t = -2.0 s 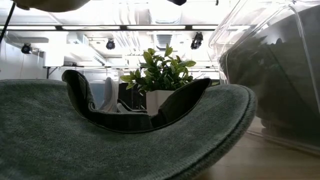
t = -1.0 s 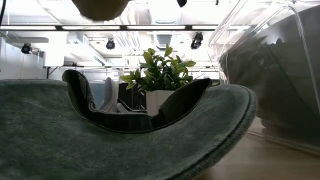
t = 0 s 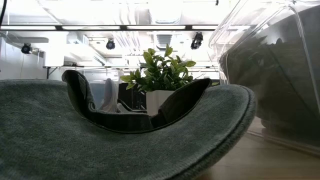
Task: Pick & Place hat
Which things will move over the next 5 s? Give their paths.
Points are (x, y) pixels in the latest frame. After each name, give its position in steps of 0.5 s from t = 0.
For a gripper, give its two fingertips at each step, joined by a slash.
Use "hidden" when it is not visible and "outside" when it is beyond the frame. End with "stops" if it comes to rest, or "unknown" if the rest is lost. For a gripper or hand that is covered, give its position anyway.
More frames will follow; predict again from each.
tan baseball cap: hidden hidden hidden hidden hidden hidden (108, 35) (97, 61) (97, 78) (97, 86) (97, 86)
robot's left gripper: outside outside outside outside outside outside (86, 26)/(86, 26) (82, 49)/(83, 49) (81, 61)/(82, 61) (72, 60)/(84, 58) (85, 39)/(96, 35)

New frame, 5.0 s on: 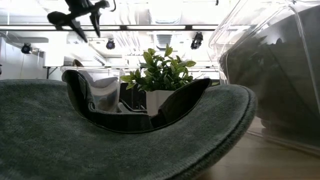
khaki baseball cap: (280, 76) (280, 76) (280, 76) (280, 76) (280, 76) (280, 76) (280, 76) (280, 75) (276, 58) (254, 32) (204, 14)
robot's left gripper: (85, 39)/(96, 35) (97, 18)/(105, 11) (102, 11)/(109, 2) (108, 4)/outside outside outside outside outside outside outside outside
robot's right gripper: outside outside outside outside outside (250, 10)/(272, 25) (236, 26)/(261, 41) (244, 44)/(257, 51) (253, 14)/(253, 14) outside outside

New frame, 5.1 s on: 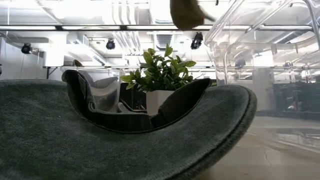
khaki baseball cap: (187, 12) (163, 14) (156, 9) (151, 2) (159, 1) (170, 1) (155, 5) (135, 9) (118, 23) (103, 48) (101, 70)
robot's left gripper: outside outside outside outside outside outside outside outside (94, 3)/(94, 3) (89, 26)/(89, 26) (101, 53)/(102, 52)

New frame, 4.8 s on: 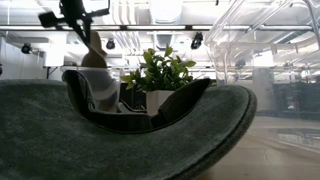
tan baseball cap: (97, 87) (102, 93) stops
khaki baseball cap: (95, 61) (108, 80) (106, 75) (104, 75) (103, 75) stops
clear plastic bin: (93, 93) (100, 93) stops
robot's left gripper: (87, 43)/(87, 43) (100, 58)/(102, 57) (94, 45)/(96, 44) (87, 46)/(98, 39) (100, 12)/(107, 1) outside outside outside stops
robot's right gripper: outside outside outside outside outside (169, 23)/(178, 30) (168, 54)/(179, 61) (165, 63)/(176, 71) (162, 88)/(174, 93) (160, 99)/(172, 103) (162, 100)/(164, 101)

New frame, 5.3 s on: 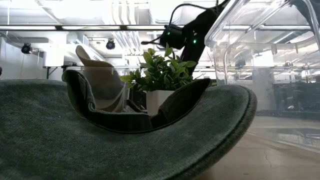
dark blue baseball cap: (156, 105) (163, 83) (177, 43) (197, 13) (221, 14) (249, 27) (272, 54) (284, 99) stops
robot's left gripper: outside outside outside outside outside outside outside outside outside (76, 14)/outside (77, 24)/(92, 0)
robot's right gripper: (163, 96)/(164, 96) (175, 70)/(175, 70) (192, 33)/(192, 34) outside outside outside outside outside outside outside outside

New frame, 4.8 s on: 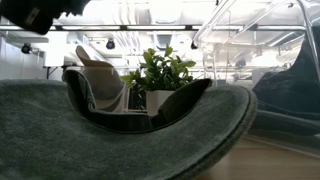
dark green baseball cap: (120, 130) (120, 130) (120, 130) (121, 72) (121, 15) (122, 1) hidden hidden hidden (127, 0) (165, 1)
robot's left gripper: (85, 8)/outside (50, 53)/(70, 26) (54, 91)/(74, 67) (46, 42)/(47, 41) outside outside outside outside outside outside outside

